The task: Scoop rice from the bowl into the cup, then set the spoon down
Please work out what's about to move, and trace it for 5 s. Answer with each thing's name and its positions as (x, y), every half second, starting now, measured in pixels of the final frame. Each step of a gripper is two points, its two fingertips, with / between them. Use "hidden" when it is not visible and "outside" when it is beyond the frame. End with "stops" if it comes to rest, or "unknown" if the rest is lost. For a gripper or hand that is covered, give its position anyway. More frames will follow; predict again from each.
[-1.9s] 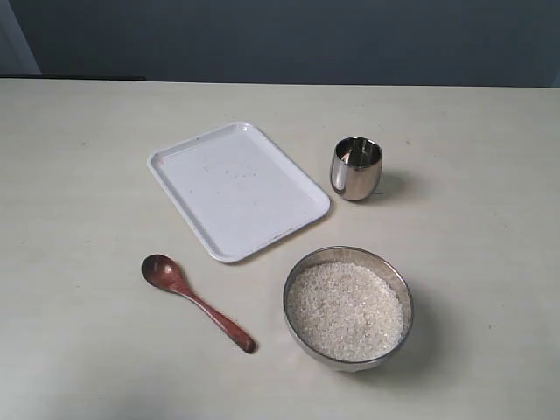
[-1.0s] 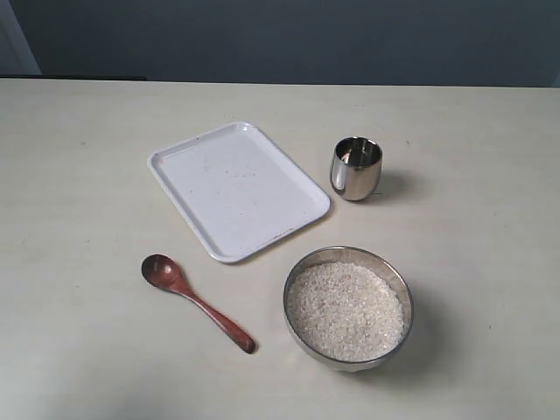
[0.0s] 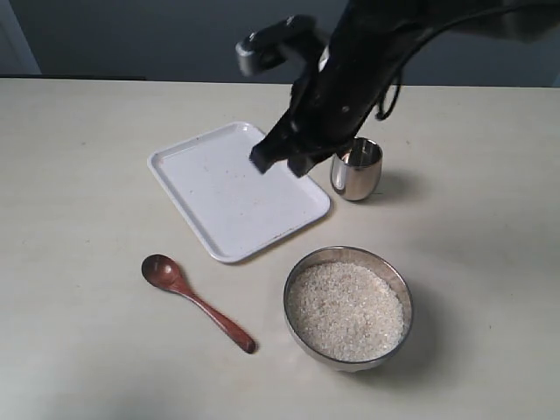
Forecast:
dark red wooden spoon: (198, 302) (198, 302) (198, 302) (198, 302) (198, 302) (198, 302) (197, 302) (296, 114) (422, 160) (409, 185) (397, 210)
robot's right gripper: (293, 173)/(294, 173) (224, 262)/(252, 239) (199, 327)/(227, 298) (206, 346)/(233, 317) (207, 351)/(234, 322) (207, 354)/(234, 325) (216, 344)/(227, 332) (320, 157)/(331, 141) (480, 210)/(491, 192) (508, 216)/(512, 195) (481, 176)/(477, 155)

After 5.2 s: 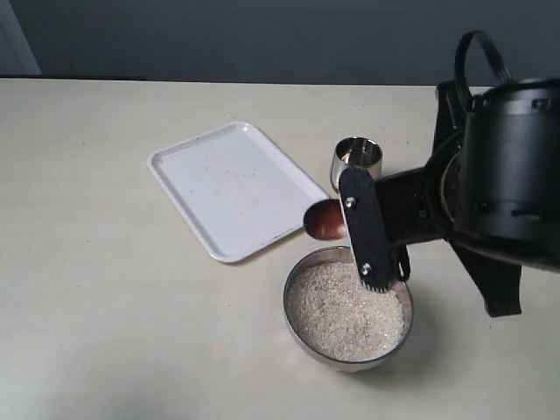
dark red wooden spoon: (392, 220) (425, 250) (420, 245) (407, 254) (394, 271) (383, 287) (379, 296) (381, 303) (388, 305) (390, 300) (390, 299)
robot's right gripper: (466, 210)/(461, 189) (483, 219)/(472, 202) (470, 218)/(458, 202) (448, 234)/(434, 219) (435, 245)/(423, 230) (436, 279)/(424, 263) (437, 287)/(425, 270) (445, 302)/(435, 284) (453, 322)/(445, 302) (464, 317)/(460, 297) (463, 321)/(460, 301)

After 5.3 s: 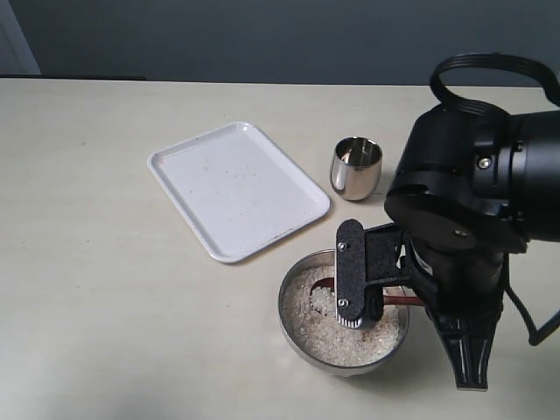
dark red wooden spoon: (390, 298) (396, 294) (405, 285) (417, 268) (393, 223) (378, 218) (387, 173) (404, 136) (416, 141) (420, 138) (412, 135)
robot's right gripper: (463, 324)/(459, 303) (463, 324)/(459, 303) (481, 312)/(480, 292) (478, 297)/(478, 278) (450, 248)/(451, 230) (428, 253)/(431, 238) (439, 185)/(444, 172) (442, 165)/(447, 153) (449, 167)/(453, 155) (461, 156)/(464, 143) (450, 156)/(451, 143)

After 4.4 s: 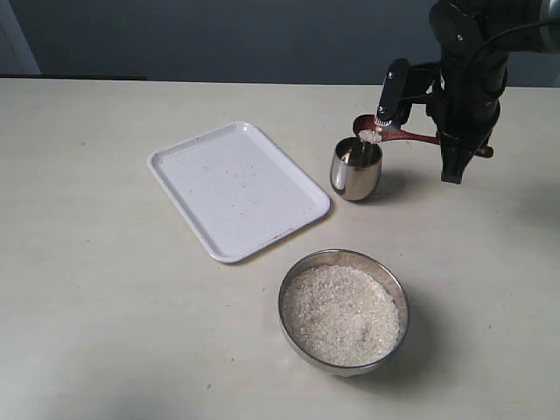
dark red wooden spoon: (422, 138) (413, 135) (409, 131) (418, 123) (418, 124) (416, 119) (319, 100) (265, 125) (248, 169) (244, 183) (244, 184)
robot's right gripper: (459, 161)/(461, 149) (452, 155)/(453, 142) (447, 141)/(446, 128) (457, 133)/(456, 119) (462, 135)/(462, 120) (457, 135)/(459, 120) (343, 147)/(354, 137) (274, 160)/(286, 155) (253, 208)/(264, 204) (253, 204)/(269, 197) (258, 71)/(259, 71)

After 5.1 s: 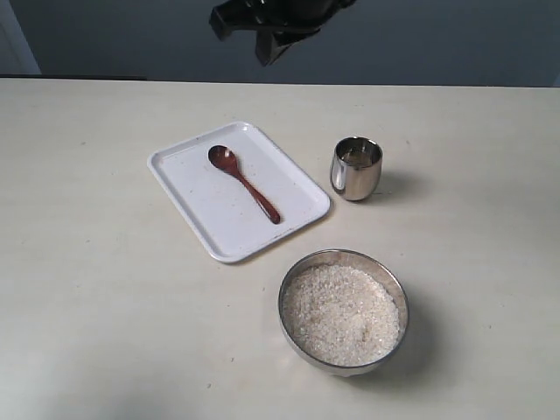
robot's right gripper: (264, 59)/(265, 59) (372, 106)/(372, 106) (412, 144)/(412, 143) outside outside outside outside stops

